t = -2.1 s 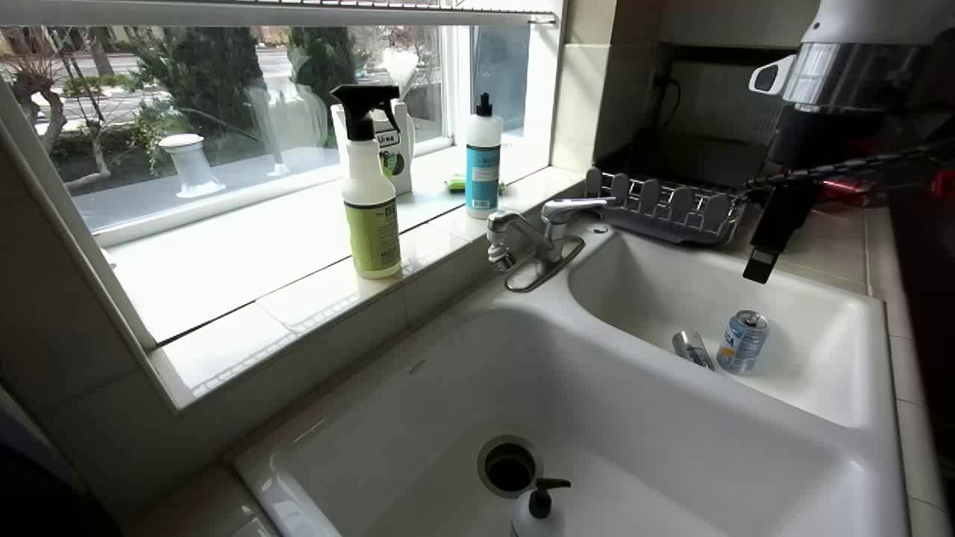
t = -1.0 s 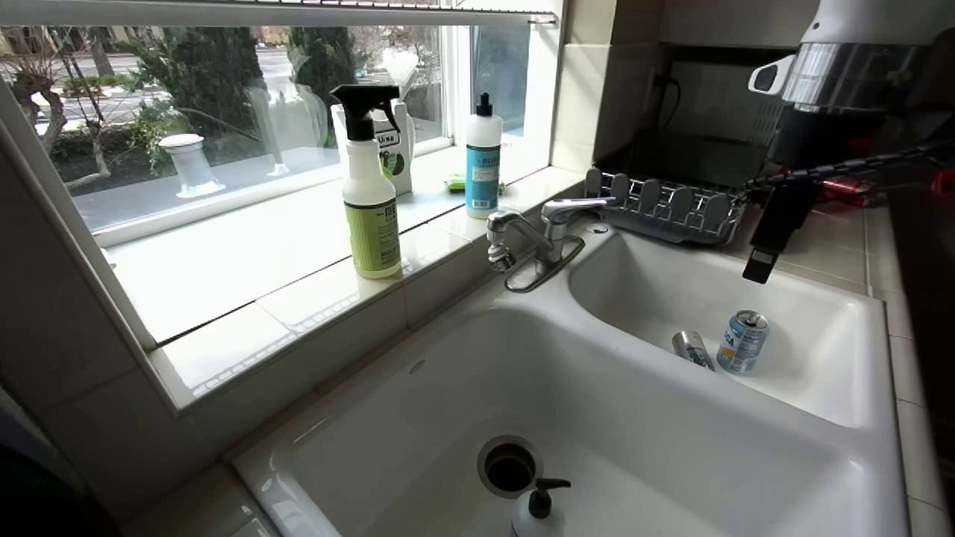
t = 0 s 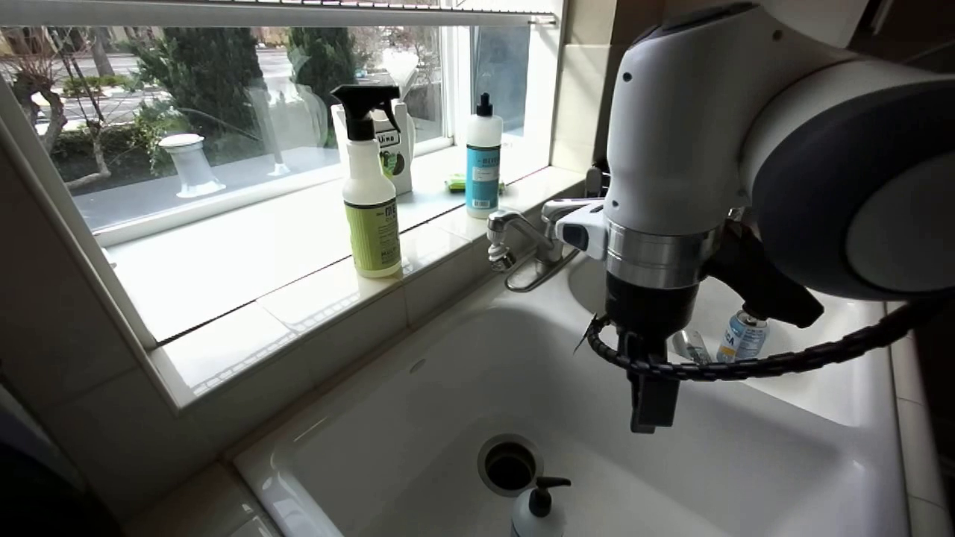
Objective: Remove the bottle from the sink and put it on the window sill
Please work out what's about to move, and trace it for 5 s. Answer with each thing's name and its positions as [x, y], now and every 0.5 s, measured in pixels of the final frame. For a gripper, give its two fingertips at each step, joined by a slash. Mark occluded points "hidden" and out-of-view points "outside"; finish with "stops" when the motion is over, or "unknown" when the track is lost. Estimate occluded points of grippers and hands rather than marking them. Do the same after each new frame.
blue-label hand soap pump bottle: [536, 525] [536, 525] [536, 525] [536, 525] [536, 525] [536, 525] [536, 525] [547, 498] [558, 472] [574, 439] [610, 383]
gripper: [625, 363]/[641, 427] [603, 381]/[620, 446] [569, 414]/[589, 485] [554, 449]/[570, 525] [551, 453]/[561, 517] [548, 474]/[551, 496] [543, 474]/[545, 496] [540, 477]/[541, 489] [545, 443]/[546, 457] [592, 372]/[593, 388] [592, 364]/[594, 380]

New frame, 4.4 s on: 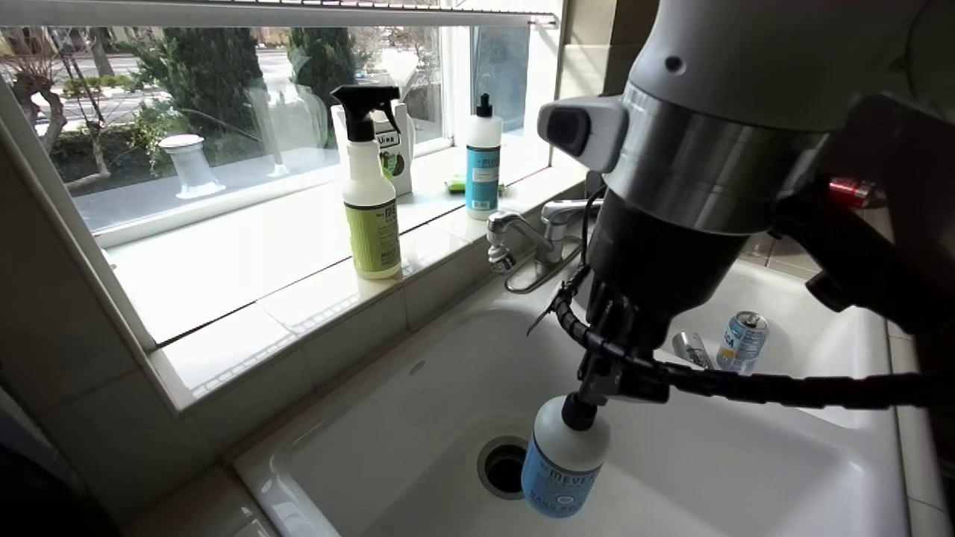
blue-label hand soap pump bottle: [567, 450] [603, 395] [638, 339] [613, 212] [579, 75] [555, 75] [532, 75] [508, 79] [478, 108] [470, 127] [470, 132]
gripper: [588, 378]/[589, 394] [593, 374]/[594, 390] [664, 253]/[667, 268] [704, 32]/[705, 40] outside outside outside outside [490, 21]/[485, 25] [480, 50]/[476, 54] [479, 55]/[475, 59]

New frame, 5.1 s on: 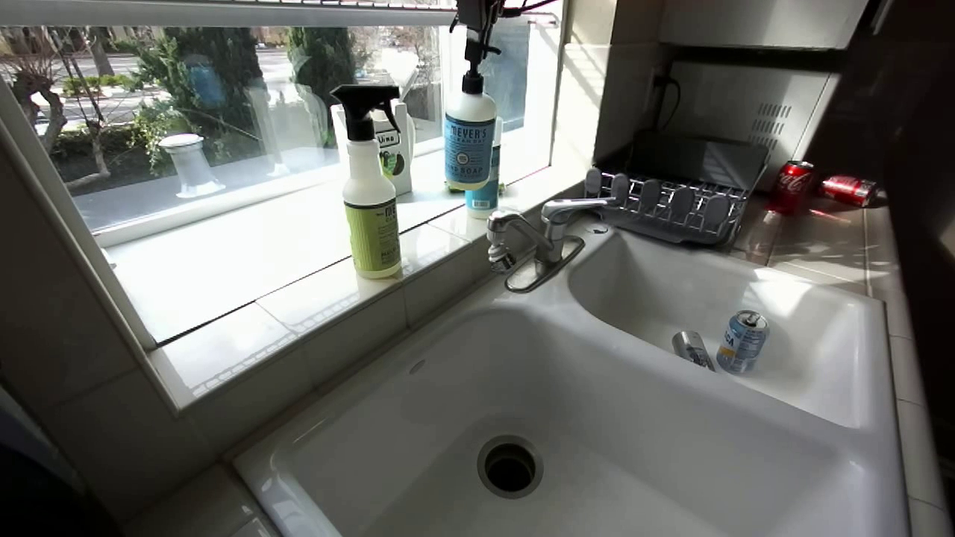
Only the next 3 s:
blue-label hand soap pump bottle: [470, 133] [463, 159] [456, 186] [452, 193] stops
gripper: [480, 56]/[475, 61] [473, 108]/[469, 112] [462, 125]/[459, 129] [455, 134]/[452, 139] [457, 116]/[443, 132] [455, 93]/[433, 113] [464, 65]/[432, 83]

